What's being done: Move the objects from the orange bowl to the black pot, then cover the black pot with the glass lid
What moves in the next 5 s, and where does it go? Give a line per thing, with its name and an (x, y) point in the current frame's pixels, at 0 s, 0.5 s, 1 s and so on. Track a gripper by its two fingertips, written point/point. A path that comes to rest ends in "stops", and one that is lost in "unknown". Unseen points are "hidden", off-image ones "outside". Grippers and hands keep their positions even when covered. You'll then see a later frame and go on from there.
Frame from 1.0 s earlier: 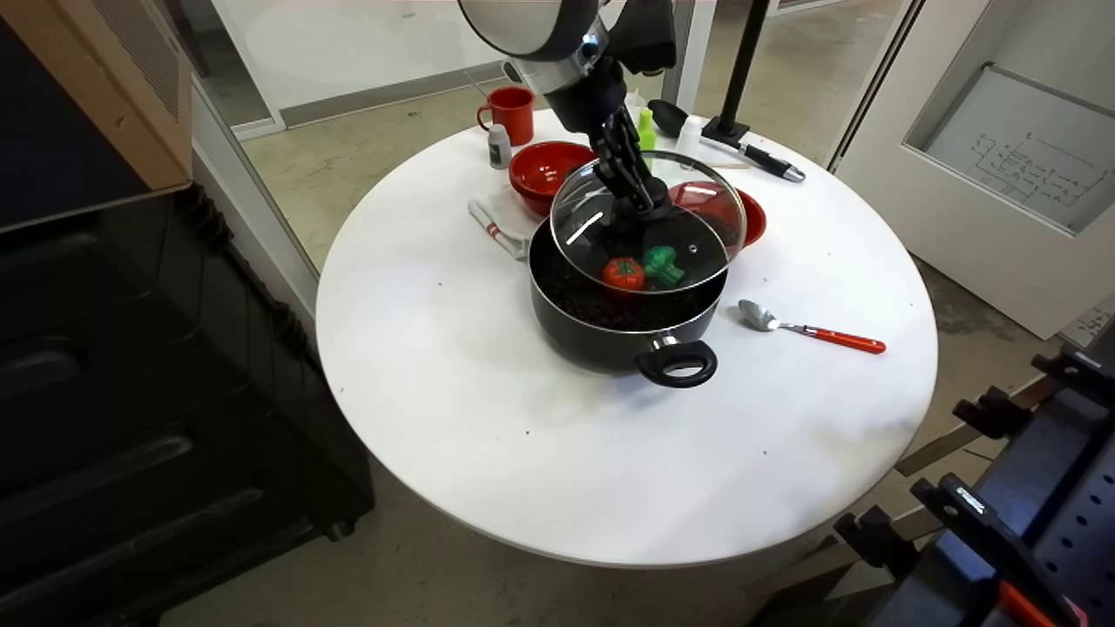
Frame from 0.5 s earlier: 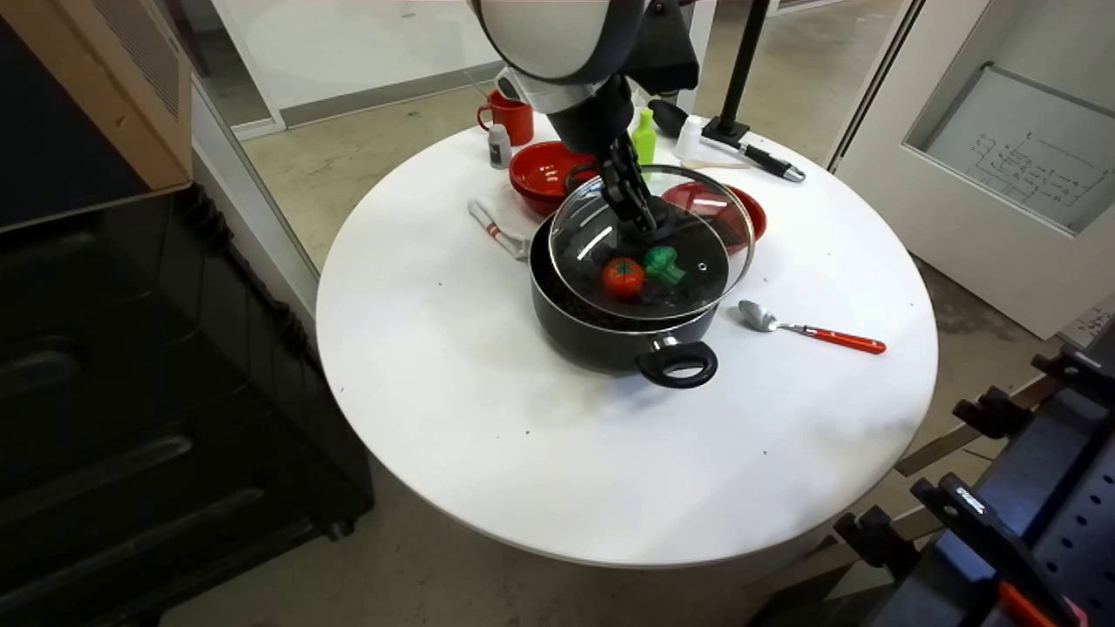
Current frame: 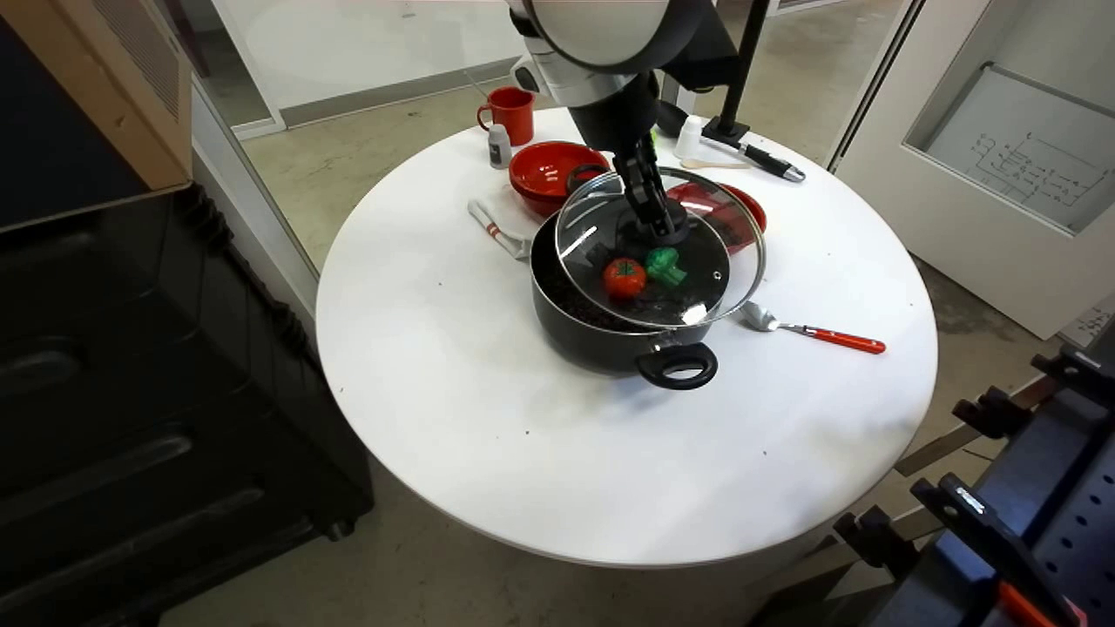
glass lid with black knob: (660, 247) (659, 254) (639, 244) (636, 238) (633, 239) (628, 246) (626, 252) stops
gripper: (659, 204)/(664, 231) (660, 212)/(666, 239) (641, 199)/(646, 226) (640, 190)/(644, 216) (631, 194)/(633, 219) (626, 204)/(626, 228) (627, 211)/(627, 235) (628, 211)/(628, 234) (630, 215)/(631, 238) (631, 220)/(632, 244) (649, 182)/(653, 225)

